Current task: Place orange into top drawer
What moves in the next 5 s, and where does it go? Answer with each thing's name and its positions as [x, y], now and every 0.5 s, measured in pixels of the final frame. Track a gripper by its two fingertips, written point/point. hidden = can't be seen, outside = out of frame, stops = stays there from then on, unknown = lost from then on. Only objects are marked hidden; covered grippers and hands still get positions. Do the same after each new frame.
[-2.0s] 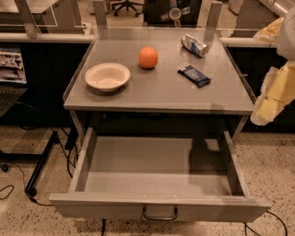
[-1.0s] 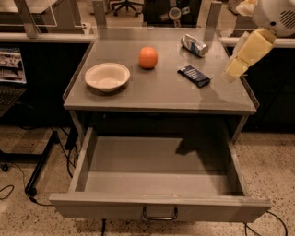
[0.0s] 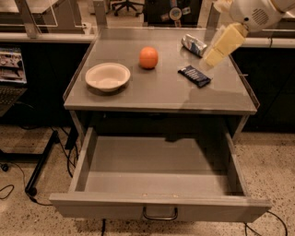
robot gripper: [204, 67]/[215, 6] [189, 57]/[200, 2] [180, 54]/[191, 2] [172, 52]/[185, 3] [167, 46]/[183, 2] [166, 44]/[184, 4] [165, 49]/[183, 10] [158, 50]/[177, 14] [149, 52]/[167, 18] [143, 56]/[161, 23] [141, 63]/[159, 33]

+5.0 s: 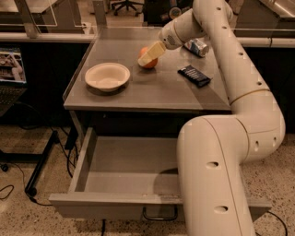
orange: [148, 58] [148, 58] [148, 58] [148, 58] [148, 58] [148, 58] [147, 58] [152, 59] [161, 59] [173, 56] [180, 51]
robot gripper: [141, 63]/[159, 33] [141, 65]/[159, 36] [140, 68]/[158, 39] [140, 71]/[156, 42] [139, 71]/[150, 47] [139, 68]/[146, 52] [140, 67]/[145, 53] [144, 69]/[150, 54] [155, 69]/[160, 53] [165, 67]/[171, 49] [171, 62]/[177, 45]

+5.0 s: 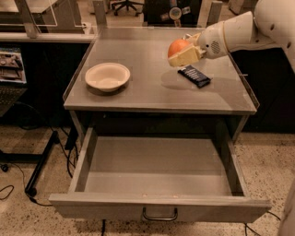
orange: [180, 51] [177, 55] [175, 59] [176, 76] [175, 89] [174, 101] [176, 116] [182, 130] [182, 136] [177, 144] [176, 150]
robot gripper: [171, 62]/[177, 45] [168, 66]/[174, 48] [165, 70]/[171, 52] [164, 87]/[171, 68] [162, 100]/[170, 82] [160, 111]/[169, 93] [162, 126]/[170, 108] [168, 138]/[176, 122] [168, 144]/[175, 129] [164, 151]/[171, 137] [164, 157]/[170, 144]

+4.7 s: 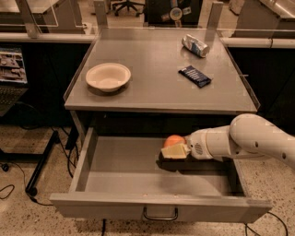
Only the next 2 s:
orange: [175, 146] [176, 152] [177, 154] stops
robot gripper: [163, 153]/[169, 140] [164, 158]/[170, 146] stops

